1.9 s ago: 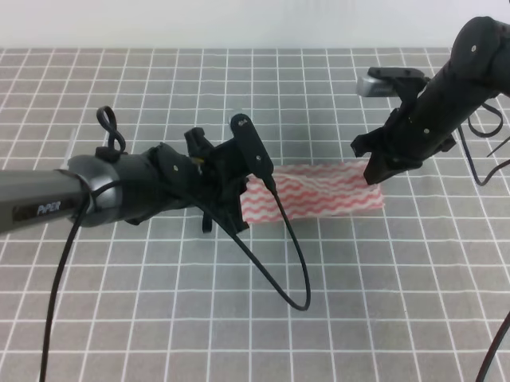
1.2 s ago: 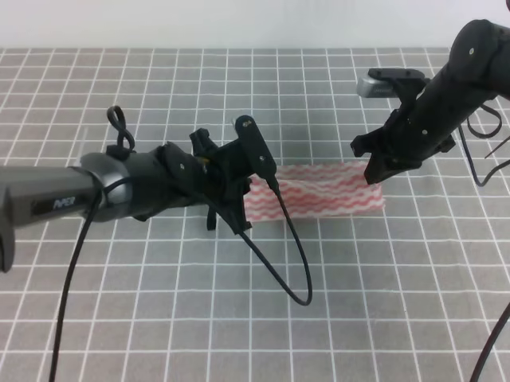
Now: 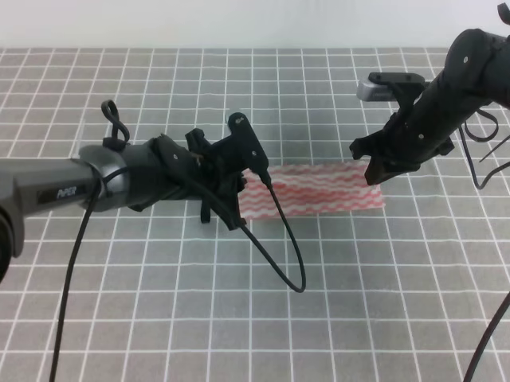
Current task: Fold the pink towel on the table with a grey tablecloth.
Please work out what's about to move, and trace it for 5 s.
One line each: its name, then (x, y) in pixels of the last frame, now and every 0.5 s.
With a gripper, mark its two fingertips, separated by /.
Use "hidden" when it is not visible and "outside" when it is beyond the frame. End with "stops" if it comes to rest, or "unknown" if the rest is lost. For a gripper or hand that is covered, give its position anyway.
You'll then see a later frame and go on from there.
left gripper: (241, 188)/(243, 183) (241, 184)/(244, 180) (246, 178)/(250, 173) (246, 182)/(250, 176) (244, 178)/(249, 171) (242, 168)/(247, 160) (239, 160)/(245, 152) (237, 159)/(243, 150) (237, 144)/(243, 134) (245, 131)/(252, 123) (252, 136)/(259, 129)
right gripper: (367, 179)/(371, 184) (365, 174)/(369, 179) (364, 173)/(368, 177) (361, 169)/(365, 173) (358, 164)/(365, 168) (356, 159)/(368, 161) (350, 156)/(365, 157) (328, 162)/(334, 166) (304, 166)/(309, 172) (311, 174)/(316, 179) (328, 159)/(335, 163)

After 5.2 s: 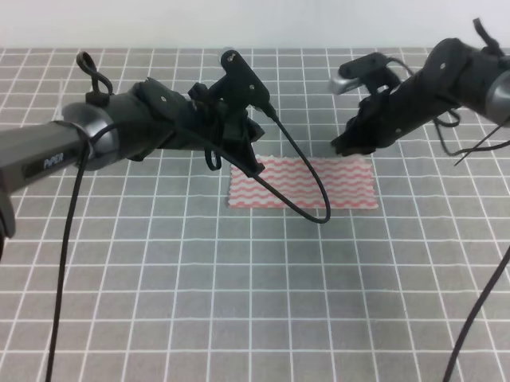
pink and white wavy-striped towel: (302, 182) (302, 182) (302, 182) (302, 182) (302, 182) (302, 182) (302, 181) (295, 178) (285, 178) (274, 179) (262, 177)
left gripper: (255, 140)/(261, 133) (262, 171)/(269, 164) (263, 180)/(269, 173) (263, 189)/(269, 181) (263, 189)/(269, 181) (262, 189)/(268, 181) (261, 189)/(268, 181) (261, 189)/(268, 181) (257, 160)/(263, 152) (249, 112)/(256, 104) (250, 105)/(258, 96)
right gripper: (335, 151)/(344, 154) (366, 149)/(371, 154) (367, 164)/(382, 166) (368, 180)/(394, 177) (363, 186)/(384, 185) (356, 191)/(375, 191) (351, 181)/(362, 183) (338, 158)/(342, 163) (317, 148)/(322, 153) (298, 150)/(303, 154) (268, 150)/(272, 156)

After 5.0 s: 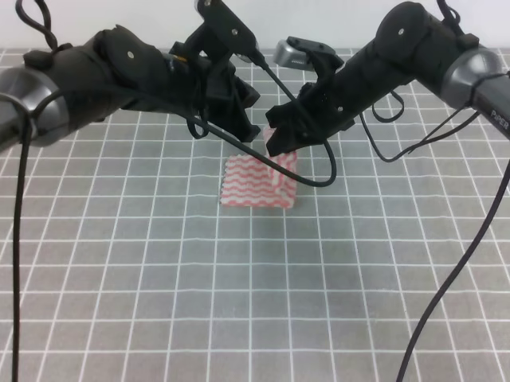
left gripper: (250, 105)/(258, 96) (250, 107)/(258, 98) (246, 105)/(254, 97) (240, 103)/(248, 95) (227, 100)/(235, 90) (219, 99)/(228, 89) (220, 100)/(228, 91) (223, 108)/(231, 99) (219, 98)/(228, 88) (213, 83)/(223, 73) (193, 82)/(202, 71)
right gripper: (268, 150)/(272, 156) (259, 158)/(263, 164) (248, 160)/(252, 166) (237, 160)/(243, 166) (232, 158)/(245, 163) (252, 176)/(257, 181) (238, 186)/(242, 191) (258, 164)/(263, 170) (271, 130)/(276, 136) (283, 93)/(287, 99) (292, 63)/(296, 69)

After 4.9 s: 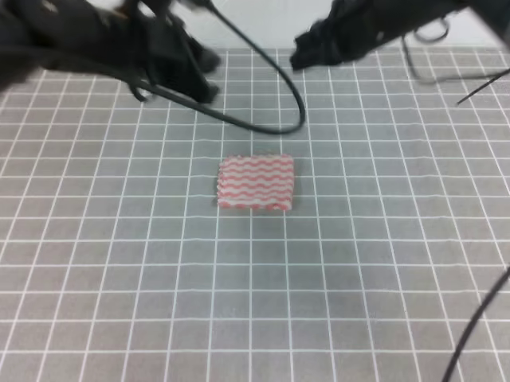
left gripper: (209, 71)/(218, 60) (128, 127)/(136, 113) (59, 189)/(64, 171) (32, 267)/(33, 248) (8, 313)/(6, 295) (14, 325)/(11, 308) (18, 335)/(16, 318) stops
right gripper: (292, 63)/(296, 69) outside outside (502, 33)/(507, 38) outside outside outside (503, 127)/(508, 135) outside outside outside

